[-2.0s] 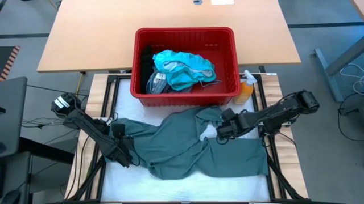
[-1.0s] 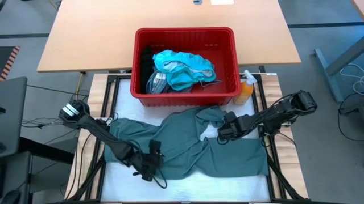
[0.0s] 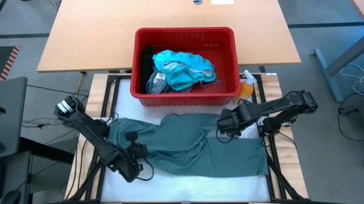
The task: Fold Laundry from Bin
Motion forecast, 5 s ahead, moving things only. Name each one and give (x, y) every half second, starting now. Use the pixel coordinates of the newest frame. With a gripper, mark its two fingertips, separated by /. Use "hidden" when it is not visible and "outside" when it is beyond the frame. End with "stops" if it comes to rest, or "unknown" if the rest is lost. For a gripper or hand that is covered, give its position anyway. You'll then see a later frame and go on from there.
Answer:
dark green pants: (184, 147) (183, 150) (180, 156) (180, 158) (181, 158) (179, 158) stops
robot's left gripper: (146, 147)/(146, 147) (136, 150)/(136, 150) (126, 156)/(126, 156) (123, 153)/(123, 153) (124, 152)/(124, 152) (130, 156)/(130, 156) (129, 158)/(129, 158) (129, 158)/(129, 158) (127, 159)/(127, 159) stops
robot's right gripper: (236, 117)/(236, 117) (235, 129)/(235, 129) (252, 159)/(252, 159) (236, 146)/(236, 145) (223, 116)/(223, 116) (261, 174)/(261, 173) (268, 194)/(267, 188) (257, 173)/(264, 169) (252, 167)/(260, 165) (252, 163)/(253, 163) (264, 158)/(264, 158)

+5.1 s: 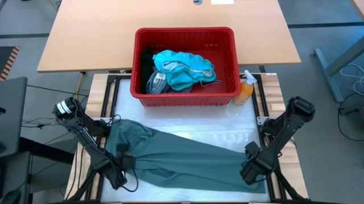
robot's left gripper: (129, 163)/(129, 163) (129, 165)/(129, 165) (128, 166)/(128, 166) (130, 165)/(130, 165) (134, 167)/(134, 167) (134, 168)/(134, 168) (135, 168)/(135, 168) (139, 170)/(139, 170) (140, 171)/(140, 171) (136, 173)/(136, 173) (134, 172)/(134, 172)
robot's right gripper: (263, 160)/(263, 159) (263, 161)/(271, 156) (256, 158)/(264, 155) (237, 183)/(241, 176) (251, 194)/(252, 185) (254, 187)/(255, 178) (258, 187)/(258, 187) (269, 175)/(269, 174) (281, 183)/(281, 183) (274, 197)/(274, 197) (276, 200)/(276, 198)

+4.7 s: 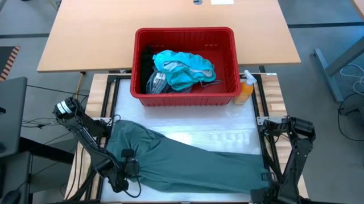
robot's left gripper: (134, 171)/(134, 171) (134, 172)/(134, 172) (133, 172)/(133, 172) (134, 171)/(134, 171) (134, 171)/(134, 171) (135, 171)/(135, 171) (136, 173)/(136, 173) (133, 170)/(132, 174) (149, 175)/(148, 180) (190, 187)/(189, 192) (202, 190)/(198, 198)
robot's right gripper: (273, 197)/(273, 197) (277, 202)/(277, 196) (259, 184)/(260, 175) (257, 171)/(259, 164) (258, 173)/(258, 172) (263, 162)/(263, 162) (260, 163)/(261, 161) (262, 159)/(265, 151) (249, 189)/(250, 182) (250, 196)/(251, 189) (245, 195)/(247, 188)

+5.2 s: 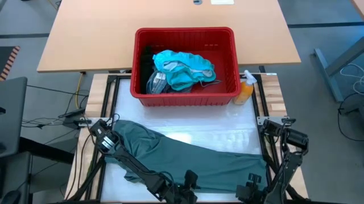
dark green pants: (180, 163) (180, 163) (179, 162) (179, 162) (179, 162) (185, 166) (191, 169) (190, 169) (188, 168) (181, 165) (175, 162)
robot's left gripper: (201, 189)/(198, 197) (200, 185)/(197, 193) (187, 168)/(185, 176) (175, 159)/(176, 168) (185, 168)/(184, 177) (208, 174)/(205, 182) (224, 180)/(220, 188) (193, 160)/(190, 169) (156, 161)/(155, 170) (137, 153)/(137, 161) (144, 145)/(144, 154)
robot's right gripper: (245, 194)/(246, 188) (244, 191)/(245, 185) (244, 186)/(244, 185) (250, 183)/(250, 182) (238, 171)/(238, 171) (221, 163)/(221, 163) (229, 164)/(229, 164) (224, 153)/(224, 153) (222, 150)/(222, 150) (220, 146)/(220, 146) (220, 146)/(220, 146)

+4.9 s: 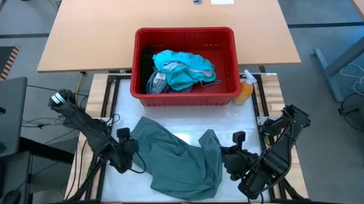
dark green pants: (175, 162) (175, 162) (175, 162) (175, 162) (172, 159) (168, 156) (164, 153) stops
robot's left gripper: (135, 144)/(135, 153) (170, 138)/(168, 147) (177, 139)/(176, 144) (171, 125)/(171, 126) (169, 147)/(169, 147) (148, 128)/(149, 128) (139, 120)/(139, 120) (139, 118)/(139, 118) (135, 113)/(135, 113) (156, 156)/(156, 156) (170, 176)/(170, 179)
robot's right gripper: (220, 146)/(220, 146) (219, 144)/(219, 144) (219, 146)/(220, 145) (221, 147)/(221, 147) (210, 144)/(210, 144) (164, 130)/(164, 129) (155, 108)/(155, 108) (144, 121)/(144, 121) (147, 143)/(146, 134) (201, 152)/(201, 142) (198, 148)/(200, 140)

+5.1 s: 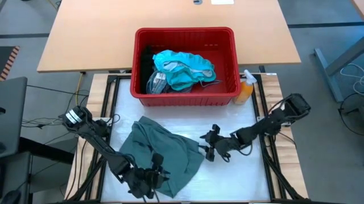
robot's left gripper: (171, 174)/(169, 178) (169, 168)/(168, 175) (168, 167)/(167, 174) (168, 169)/(167, 177) (185, 168)/(184, 175) (195, 171)/(192, 177) (193, 167)/(191, 172) (191, 165)/(190, 170) (190, 168)/(190, 168) (192, 156)/(192, 156) (183, 159)/(183, 159)
robot's right gripper: (197, 145)/(199, 137) (193, 151)/(193, 144) (197, 163)/(196, 155) (196, 165)/(196, 157) (200, 172)/(199, 164) (199, 172)/(199, 164) (200, 170)/(199, 162) (200, 170)/(200, 162) (200, 170)/(200, 162) (201, 170)/(200, 162) (203, 168)/(203, 160)

